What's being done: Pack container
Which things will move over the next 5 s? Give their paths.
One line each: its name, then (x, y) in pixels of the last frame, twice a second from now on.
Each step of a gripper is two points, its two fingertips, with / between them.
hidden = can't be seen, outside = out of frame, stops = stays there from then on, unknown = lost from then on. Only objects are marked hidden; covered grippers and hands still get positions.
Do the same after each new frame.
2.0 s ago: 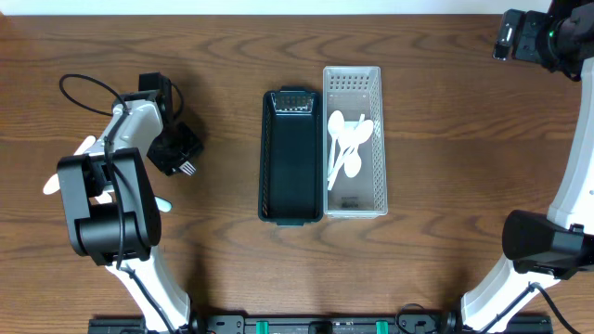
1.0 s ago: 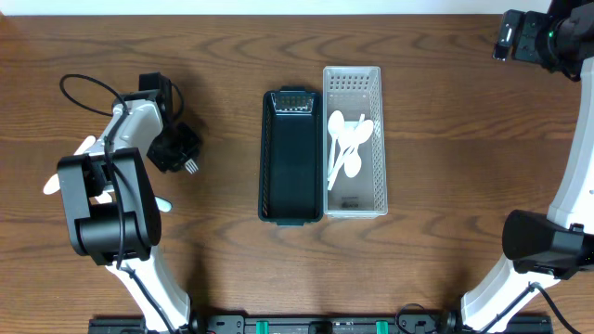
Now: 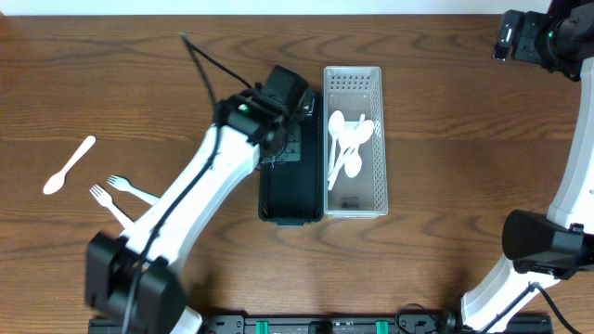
black plastic basket: (291, 156) (299, 157) (307, 157) (312, 158) (312, 158) (312, 158) (312, 158) (312, 158) (308, 158) (298, 159) (288, 160)
white perforated basket: (355, 142) (363, 142) (371, 142) (376, 142) (376, 142) (376, 142) (376, 142) (376, 142) (371, 143) (359, 144) (349, 143)
white plastic fork: hidden hidden hidden hidden hidden (333, 169) (325, 170) (324, 170) (320, 170) (311, 170) (302, 171)
robot's left gripper: (284, 148)/(285, 148) (284, 162)/(285, 162) (278, 159)/(279, 159) (310, 143)/(311, 144) (320, 167)/(321, 167) (303, 162)/(330, 179) (207, 130)/(251, 135) (155, 141)/(199, 130) (169, 144)/(210, 135) stops
robot's right gripper: (496, 41)/(553, 54) (496, 42)/(552, 55) (496, 42)/(552, 55) (496, 42)/(552, 55) (496, 44)/(552, 57) (496, 44)/(552, 57) (506, 58)/(514, 60) (445, 126)/(445, 126) (409, 146)/(409, 146) (392, 149)/(394, 149) (379, 145)/(386, 145)

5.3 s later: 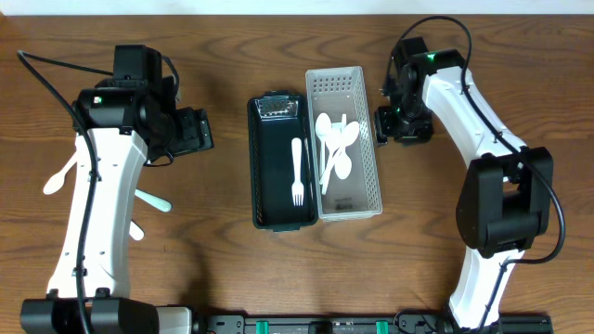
white plastic fork: (117, 212) (117, 212) (117, 212) (117, 212) (117, 212) (117, 212) (117, 211) (129, 198) (156, 158) (251, 143) (273, 154)
robot's left gripper: (169, 143)/(210, 135) (131, 147)/(173, 129) (78, 204)/(109, 167) (93, 229)/(119, 195) (93, 226)/(121, 196) (99, 223)/(126, 196) (109, 212)/(119, 202) (113, 209)/(115, 208) (134, 141)/(135, 141) (256, 123)/(257, 123) (280, 140)/(281, 140)
robot's right gripper: (377, 144)/(403, 144) (417, 136)/(449, 142) (450, 137)/(485, 149) (449, 142)/(485, 153) (449, 144)/(485, 155) (449, 146)/(485, 157) stops

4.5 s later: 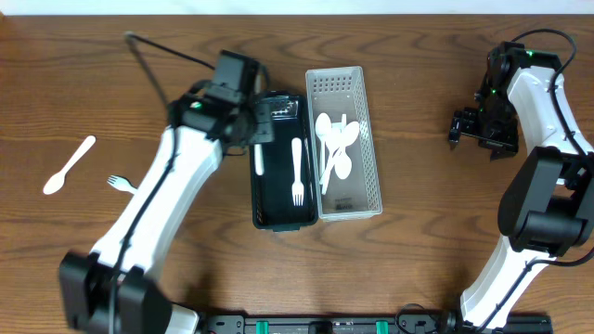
white plastic fork: (258, 142) (274, 155) (274, 158) (275, 162) stops
robot's left gripper: (261, 123)/(261, 123) (281, 141)/(282, 141) (272, 146)/(292, 149) (191, 115)/(221, 114) (72, 190)/(98, 149) (101, 197)/(122, 161) (113, 197)/(132, 164) (111, 195)/(129, 163) (112, 193)/(130, 162) (117, 191)/(131, 167) (120, 189)/(132, 170)
robot's right gripper: (453, 148)/(490, 158) (453, 148)/(490, 158) (453, 144)/(490, 154) (453, 125)/(490, 136) (452, 124)/(492, 136) (451, 127)/(493, 140) (450, 132)/(493, 144) stops

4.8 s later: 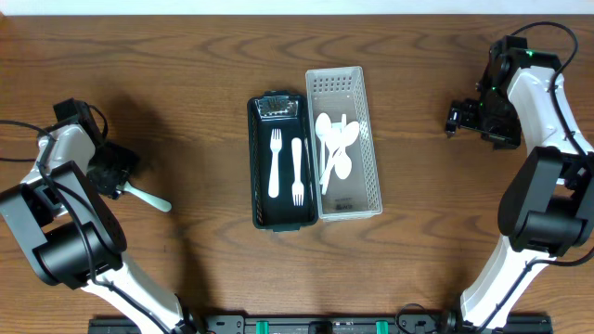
mint green plastic fork: (139, 193) (140, 192) (142, 191) (143, 189) (175, 167) (267, 159) (277, 176) (285, 182) stops
robot's left gripper: (119, 190)/(132, 170) (120, 188)/(132, 170) (119, 183)/(127, 170) (120, 180)/(125, 173) (151, 139)/(158, 132) (264, 116)/(274, 116) (282, 146)/(292, 146) (275, 144)/(290, 146) (111, 84)/(134, 73) (38, 151)/(40, 120) (60, 157)/(48, 131)

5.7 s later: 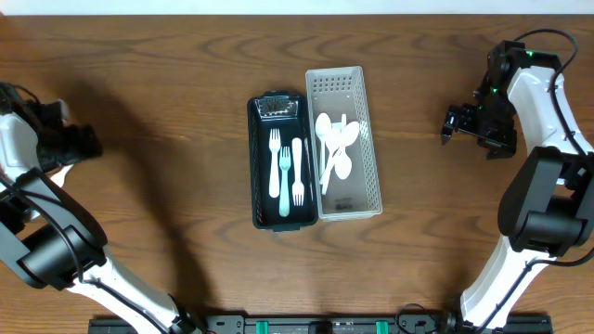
white plastic spoon: (70, 165) (70, 165) (70, 165) (71, 165) (76, 167) (84, 171) (84, 170) (109, 159) (153, 125) (241, 120) (279, 134)
robot's left gripper: (56, 158)/(97, 148) (14, 141)/(61, 159) (39, 152)/(76, 169) (57, 159)/(85, 171) (68, 169)/(84, 175) (77, 175)/(81, 176) (80, 174)/(83, 174) (107, 159)/(109, 160) (158, 119)/(160, 119) (272, 112)/(273, 112) (288, 142)/(289, 142)
robot's right gripper: (444, 142)/(486, 157) (444, 147)/(486, 162) (444, 151)/(487, 167) (444, 153)/(487, 170) (444, 154)/(487, 171) (444, 154)/(487, 171) (444, 155)/(487, 172) (444, 153)/(487, 169) (444, 148)/(486, 165) stops

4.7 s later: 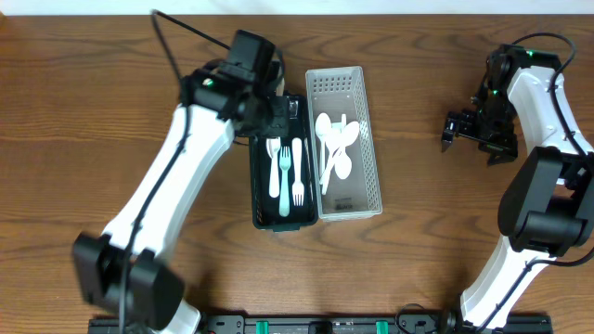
white plastic spoon: (277, 119) (280, 144) (278, 156) stops
robot's left gripper: (282, 121)/(283, 121) (287, 150)/(288, 150) (272, 154)/(303, 154) (221, 89)/(272, 93) (95, 38)/(147, 22) (119, 77)/(172, 73) (148, 152)/(205, 156) (145, 174)/(203, 178) (158, 198)/(210, 204) (165, 229)/(214, 236) (165, 231)/(214, 239)
robot's right gripper: (444, 150)/(487, 164) (444, 150)/(487, 164) (445, 148)/(488, 161) (434, 95)/(477, 104) outside (452, 31)/(507, 35) (446, 131)/(498, 135) (455, 154)/(508, 161) (440, 207)/(489, 212) (441, 231)/(491, 235) (445, 180)/(500, 181)

